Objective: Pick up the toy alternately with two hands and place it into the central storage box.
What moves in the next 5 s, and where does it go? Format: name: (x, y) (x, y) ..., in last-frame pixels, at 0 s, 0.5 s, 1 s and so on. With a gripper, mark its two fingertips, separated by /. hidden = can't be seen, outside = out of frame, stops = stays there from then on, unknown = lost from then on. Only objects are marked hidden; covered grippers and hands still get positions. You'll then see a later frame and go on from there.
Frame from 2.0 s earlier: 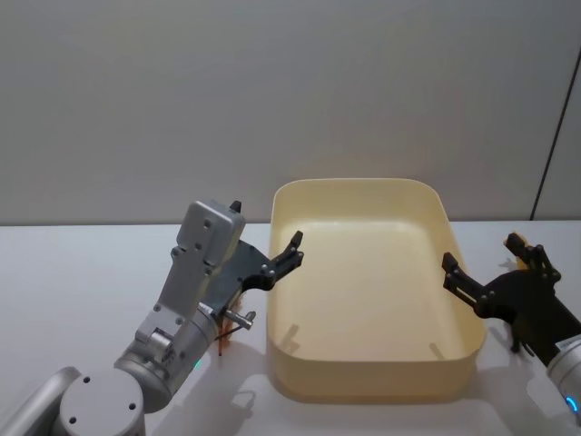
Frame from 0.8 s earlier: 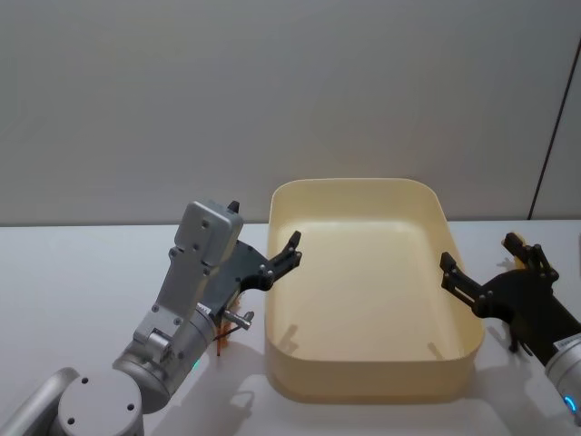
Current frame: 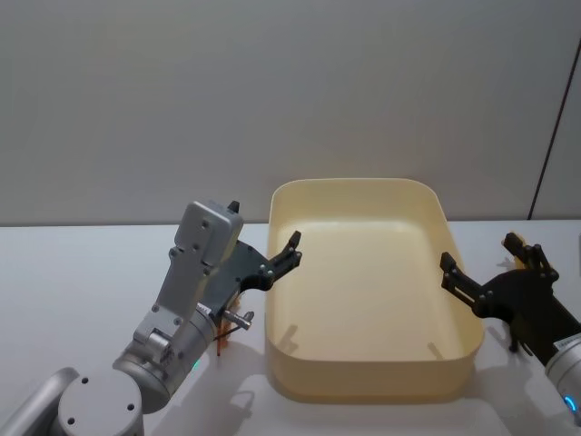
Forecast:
black toy panther: (517, 317) (517, 317) (517, 317) (517, 317) (517, 317) (513, 316) (508, 315) (503, 308) (516, 278) (510, 223) (439, 213)
robot's right gripper: (445, 255)/(506, 235) (448, 257)/(509, 238) (489, 277)/(555, 261) (524, 291)/outside (501, 297)/(562, 287) (483, 302)/(541, 294) (479, 302)/(520, 296) (490, 301)/(509, 298) (511, 268)/(532, 265) (494, 214)/(515, 209) (425, 202)/(445, 194)

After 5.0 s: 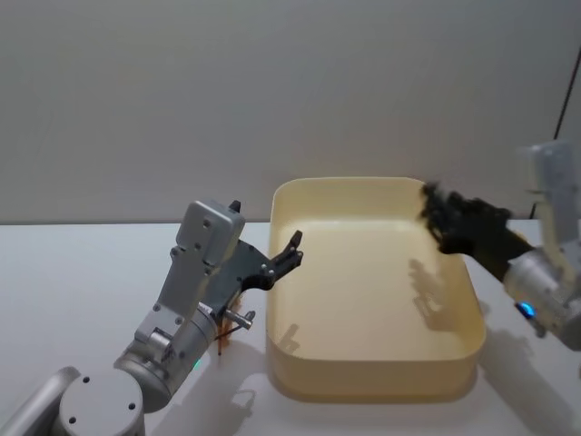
black toy panther: (439, 213) (387, 290) stops
yellow toy sheep: (532, 265) hidden (532, 265) (532, 265) (532, 265) (532, 265) (531, 265) (528, 260) (522, 245) (515, 200) (458, 180)
robot's right gripper: (425, 202)/(445, 194) (384, 206)/(425, 189) (437, 207)/(491, 190) (513, 239)/(572, 226) (540, 272)/outside (527, 268)/outside (504, 272)/(553, 261) (506, 271)/(530, 265) (509, 257)/(525, 254) (500, 208)/(517, 205) (444, 190)/(459, 187)

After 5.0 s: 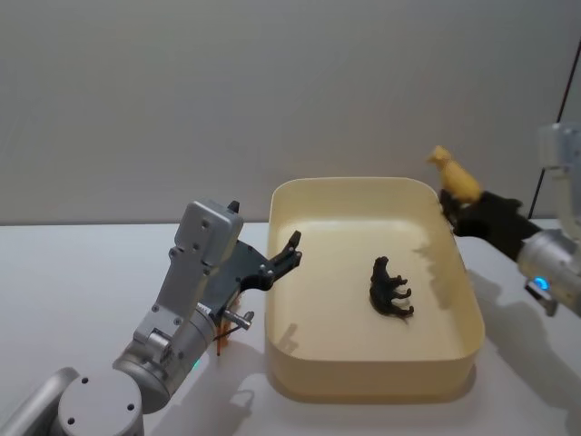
yellow toy sheep: (458, 180) (379, 260) stops
robot's left gripper: (233, 207)/(291, 235) (233, 207)/(291, 235) (233, 207)/(291, 235) (233, 207)/(291, 235) (211, 219)/(270, 245) (168, 264)/(227, 286) (166, 294)/(220, 319) (177, 296)/(228, 320) (181, 299)/(231, 321) (182, 282)/(232, 300) (188, 277)/(237, 292)
robot's right gripper: (444, 190)/(459, 187) (378, 199)/(407, 188) (383, 193)/(429, 178) (449, 176)/(500, 167) (476, 170)/(529, 164) (485, 169)/(539, 163) stops

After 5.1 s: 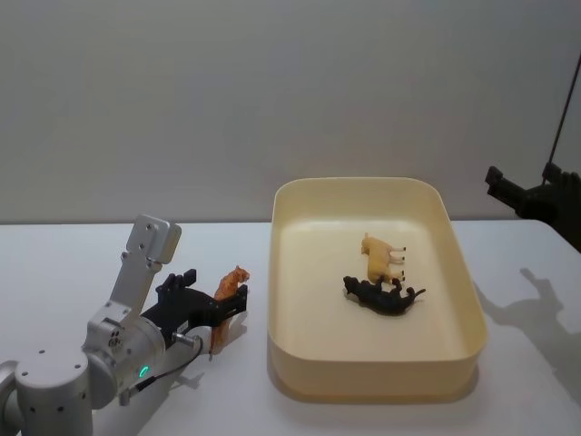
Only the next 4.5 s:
orange toy tiger: (227, 301) (224, 301) (224, 301) (222, 297) (219, 292) (216, 264) (222, 211) (247, 220) (277, 247) (307, 274)
robot's left gripper: (189, 276)/(238, 292) (190, 275)/(239, 290) (189, 283)/(238, 298) (196, 288)/(232, 300) (206, 293)/(221, 298) (202, 263)/(217, 269) (201, 205)/(217, 212) (240, 177)/(256, 187) (288, 189)/(300, 203) (303, 190)/(326, 225)

